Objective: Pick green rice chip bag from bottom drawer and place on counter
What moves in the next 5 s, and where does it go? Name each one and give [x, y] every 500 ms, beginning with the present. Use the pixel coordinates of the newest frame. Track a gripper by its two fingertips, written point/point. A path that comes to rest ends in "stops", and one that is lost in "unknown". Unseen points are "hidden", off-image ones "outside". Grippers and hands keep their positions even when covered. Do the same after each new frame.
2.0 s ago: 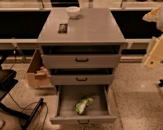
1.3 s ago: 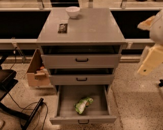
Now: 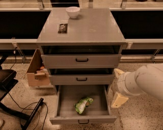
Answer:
robot gripper: [115, 69]/[112, 107] [114, 69]/[111, 106] [107, 74]/[104, 106] [100, 81]/[96, 108] [97, 87]/[93, 110] [97, 90]/[94, 111] [96, 90]/[94, 111] [96, 90]/[95, 110] [94, 91]/[94, 109] [92, 91]/[92, 109] [88, 93]/[90, 109]

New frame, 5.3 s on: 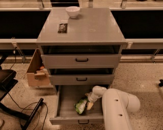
green rice chip bag: [83, 105] [83, 105] [82, 105] [83, 106] [87, 108] [92, 108] [96, 103] [99, 93] [99, 93] [103, 83] [107, 73]
robot gripper: [86, 94]/[88, 109] [86, 97]/[87, 106] [86, 98]/[87, 104] [87, 98]/[88, 104] [91, 98]/[93, 105] [96, 98]/[98, 106] [102, 93]/[103, 101] [107, 87]/[106, 94] [106, 87]/[105, 94] [110, 78]/[109, 85] [114, 69]/[112, 76]

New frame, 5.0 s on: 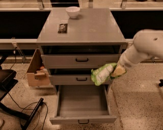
green rice chip bag: [107, 73] [114, 44] [121, 20] [114, 19] [106, 17] [102, 22] [101, 23] [102, 22] [104, 20] [99, 20] [97, 20]
robot gripper: [114, 69]/[112, 76] [120, 42]/[119, 48] [126, 20]/[125, 26] [118, 19]/[117, 23] [111, 17]/[110, 21] [107, 22]/[106, 26] [105, 24]/[104, 28] [108, 20]/[104, 29] [110, 17]/[104, 30] [115, 19]/[111, 26] [120, 22]/[120, 26]

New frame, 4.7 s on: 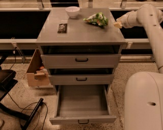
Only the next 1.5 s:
robot gripper: [116, 20]/[114, 24] [123, 23]/[123, 26] [127, 27]/[129, 30] [125, 33]/[127, 36]

